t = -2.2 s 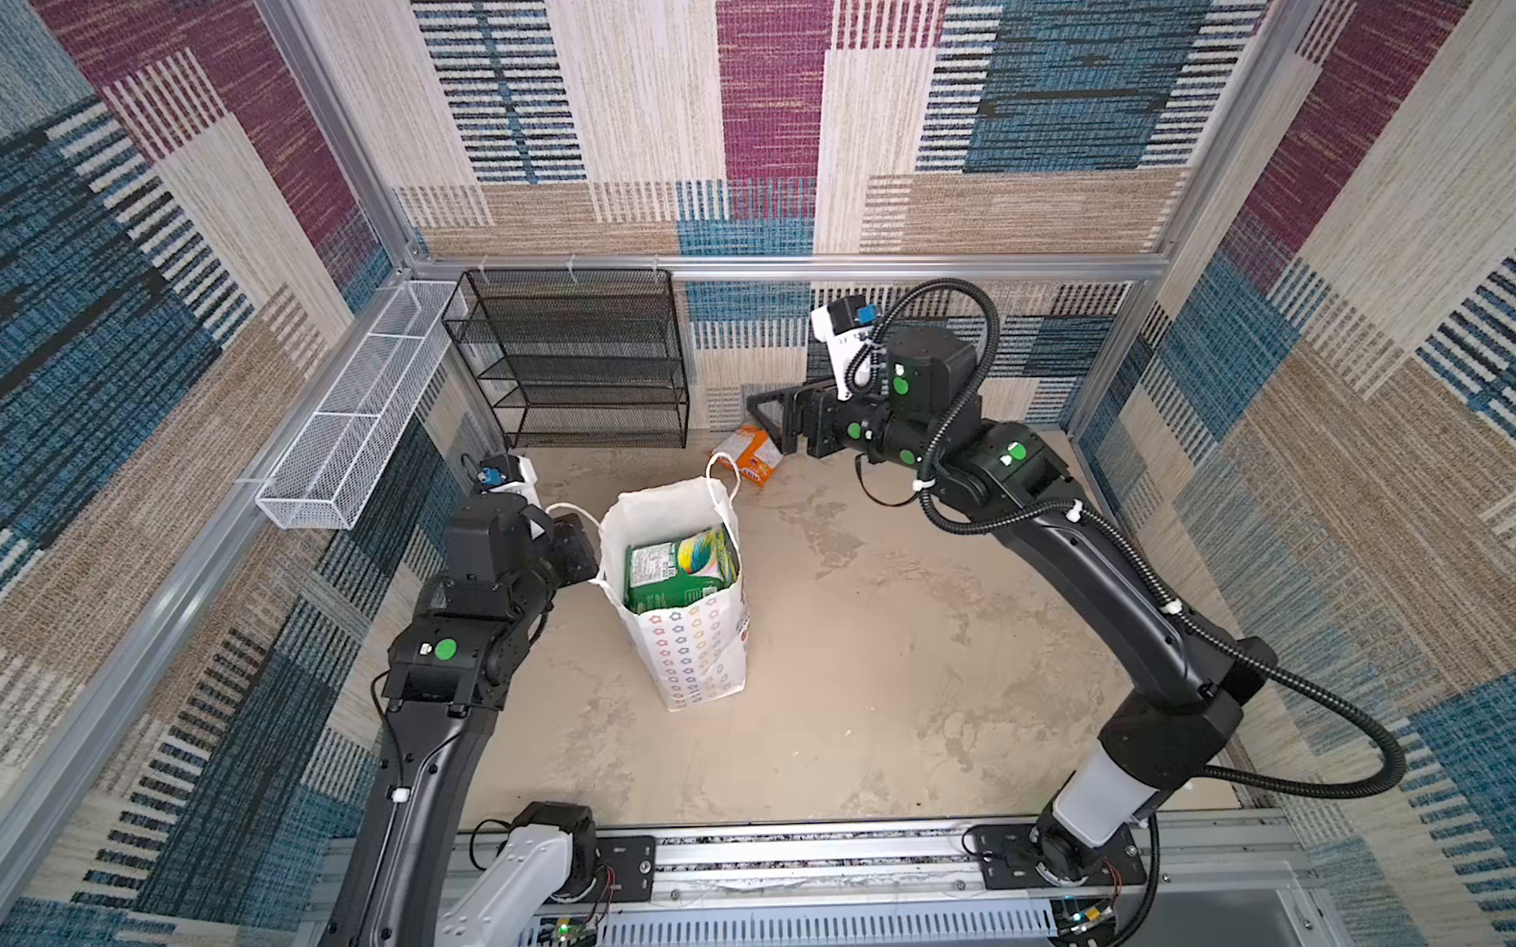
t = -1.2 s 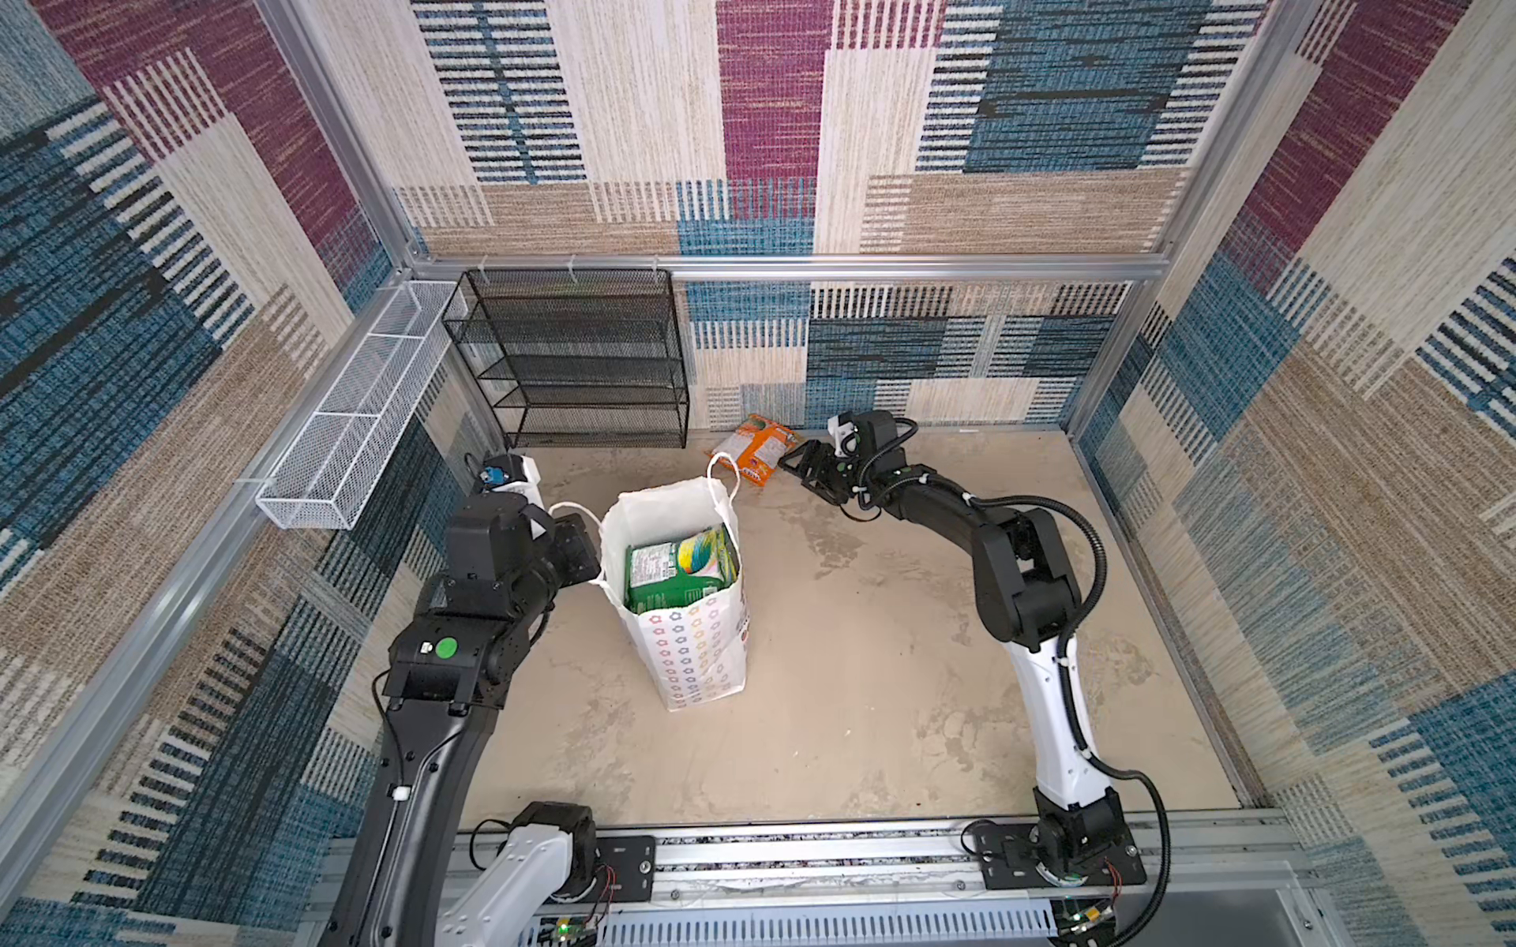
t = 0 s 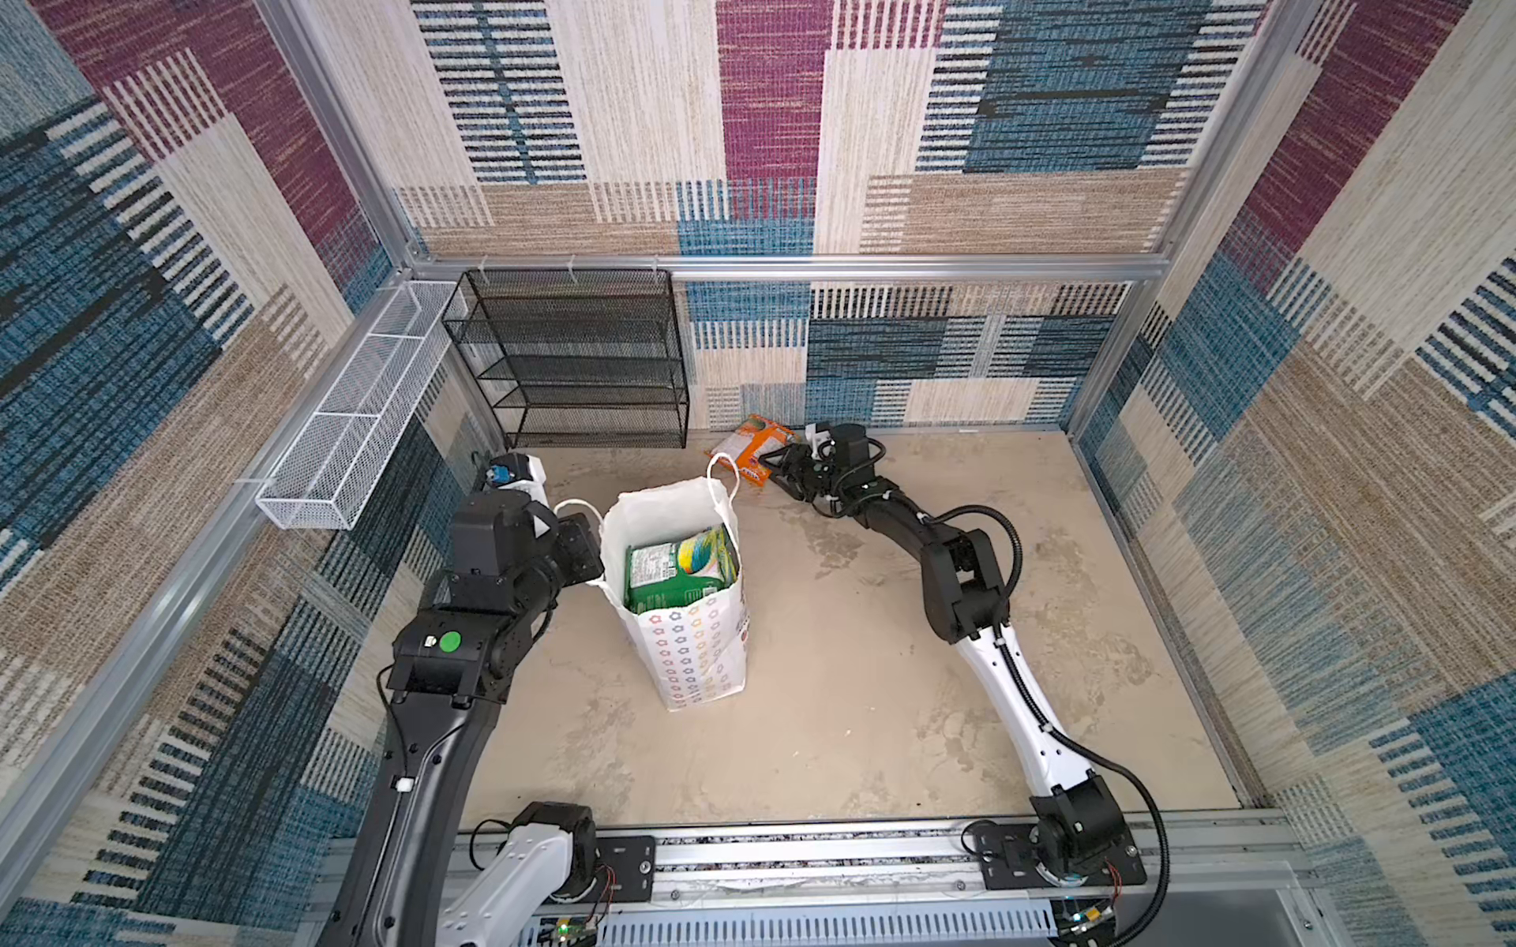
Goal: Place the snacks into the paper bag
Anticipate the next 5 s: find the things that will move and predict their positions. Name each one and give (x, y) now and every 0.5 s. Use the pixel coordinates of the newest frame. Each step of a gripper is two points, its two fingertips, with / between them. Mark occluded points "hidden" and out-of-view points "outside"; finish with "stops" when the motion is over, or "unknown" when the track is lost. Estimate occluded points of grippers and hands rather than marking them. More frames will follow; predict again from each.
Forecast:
orange snack packet: (753, 450) (753, 450) (760, 450) (792, 446) (788, 424) (775, 397) (729, 426) (660, 493) (651, 520) (656, 538) (662, 552)
robot's right gripper: (759, 460)/(769, 476) (761, 465)/(762, 466) (771, 461)/(772, 462) (801, 419)/(802, 419) (819, 410)/(819, 410) (811, 364)/(812, 365) (703, 367)/(703, 367) (642, 458)/(643, 458) (659, 500)/(660, 500) (666, 513)/(667, 513) (669, 535)/(670, 535)

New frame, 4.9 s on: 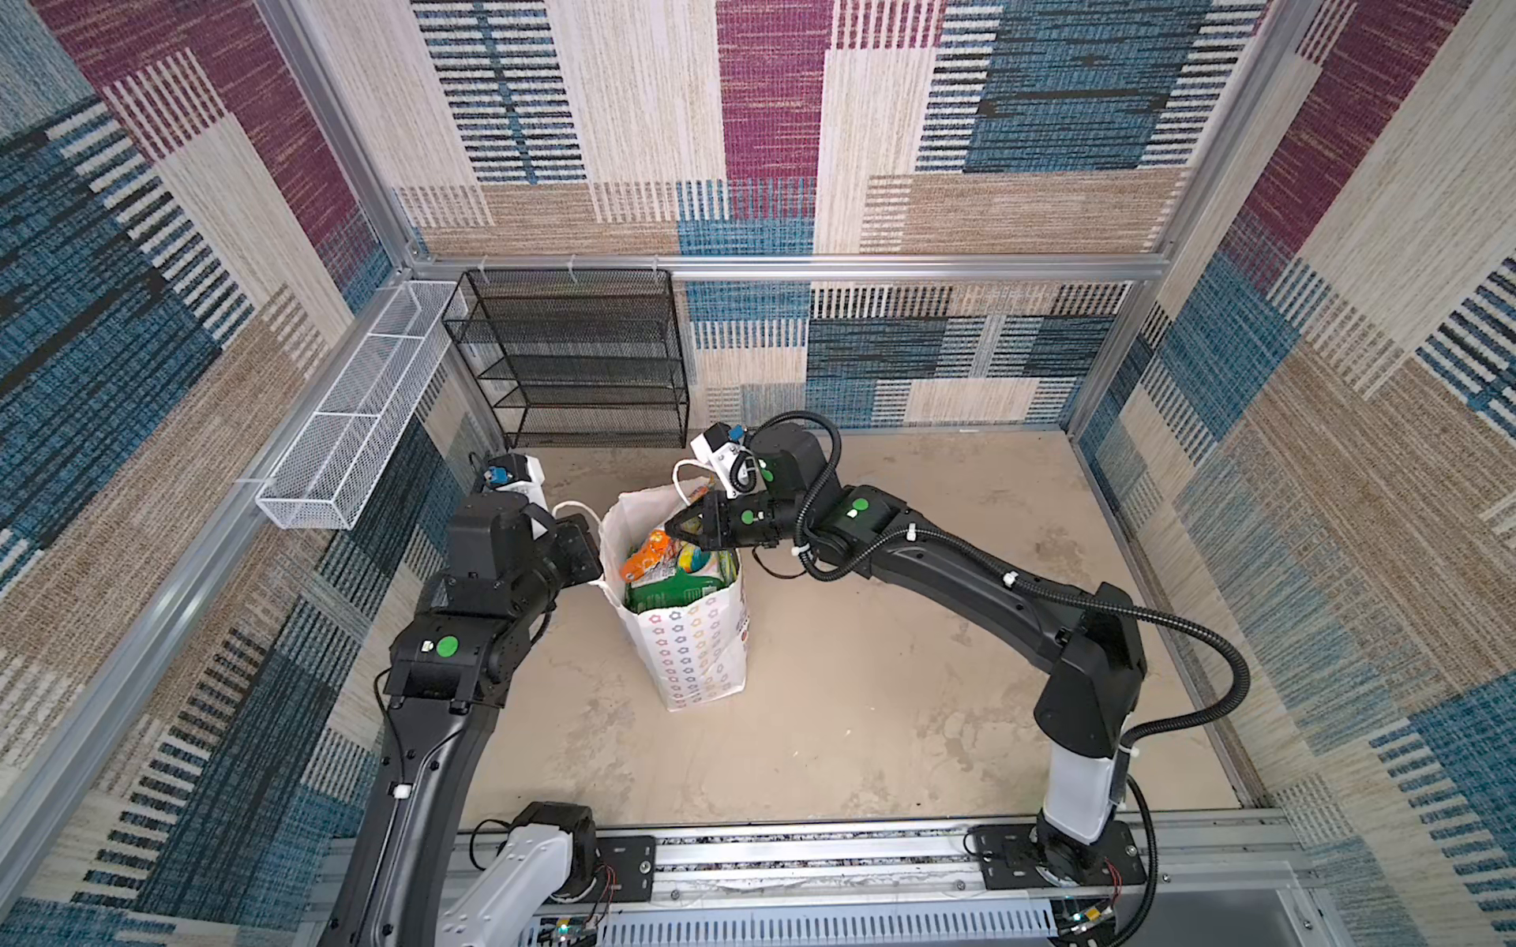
orange snack packet: (661, 552) (665, 553) (664, 558) (665, 567) (670, 573) (675, 565) (675, 561) (671, 539) (748, 511) (727, 517) (727, 533)
white patterned paper bag: (678, 590) (678, 590) (678, 590) (679, 590) (682, 592) (679, 590) (678, 590) (664, 581) (747, 549) (729, 547) (726, 562)
green snack packet: (680, 578) (680, 578) (680, 578) (679, 580) (678, 582) (679, 579) (680, 578) (673, 553) (750, 525) (732, 529) (730, 543)
robot's left gripper: (581, 525)/(583, 524) (581, 525)/(583, 524) (581, 525)/(583, 524) (581, 525)/(583, 524) (580, 525)/(583, 524) (580, 525)/(582, 524) (577, 525)/(579, 524) (602, 489)/(604, 488) (669, 436)/(671, 436) (684, 464)/(686, 464) (679, 480)/(681, 480)
robot's right gripper: (665, 530)/(667, 530) (682, 527)/(692, 527) (666, 504)/(685, 501) (633, 529)/(659, 523) (655, 558)/(688, 550) (654, 471)/(704, 453) (684, 495)/(732, 485) (703, 467)/(704, 466) (758, 413)/(759, 412) (783, 461)/(784, 461) (781, 472)/(788, 470)

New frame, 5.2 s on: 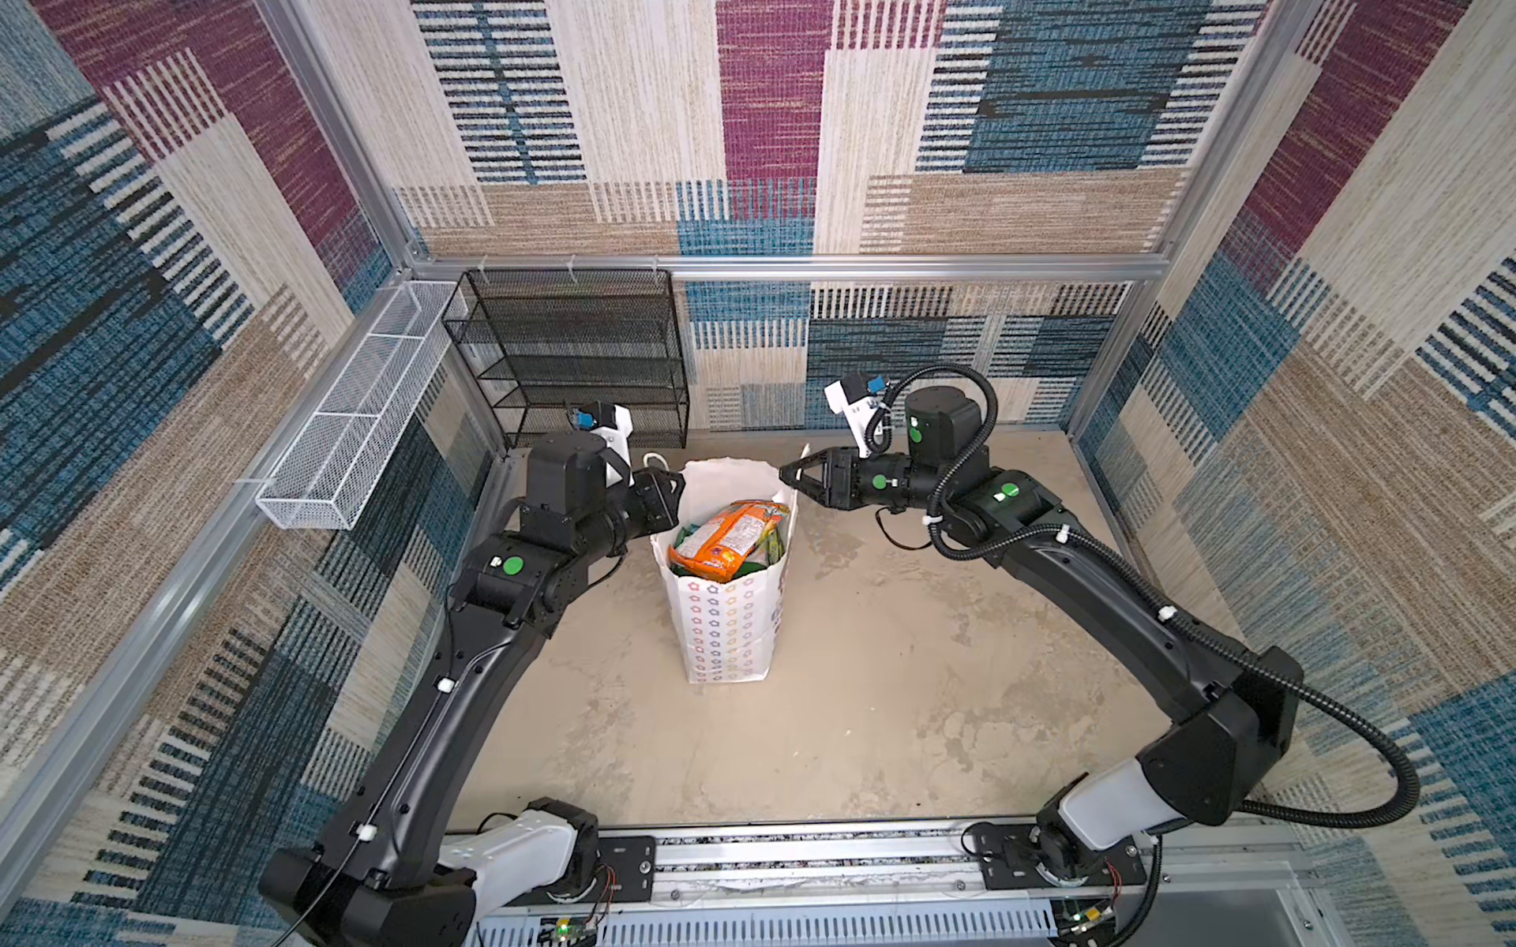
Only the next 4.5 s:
robot's left gripper: (671, 483)/(684, 479) (638, 490)/(696, 475) (614, 494)/(677, 479) (547, 492)/(619, 470) (480, 568)/(536, 519) (481, 617)/(535, 574) (522, 610)/(578, 583) (554, 580)/(613, 569) stops
robot's right gripper: (781, 472)/(793, 471) (792, 464)/(827, 467) (804, 451)/(847, 458) (859, 383)/(915, 390) (974, 407)/(1023, 435) (981, 487)/(1035, 509) (973, 531)/(1031, 539) (952, 556)/(1010, 548) (949, 553)/(1006, 540) (963, 559)/(1021, 551)

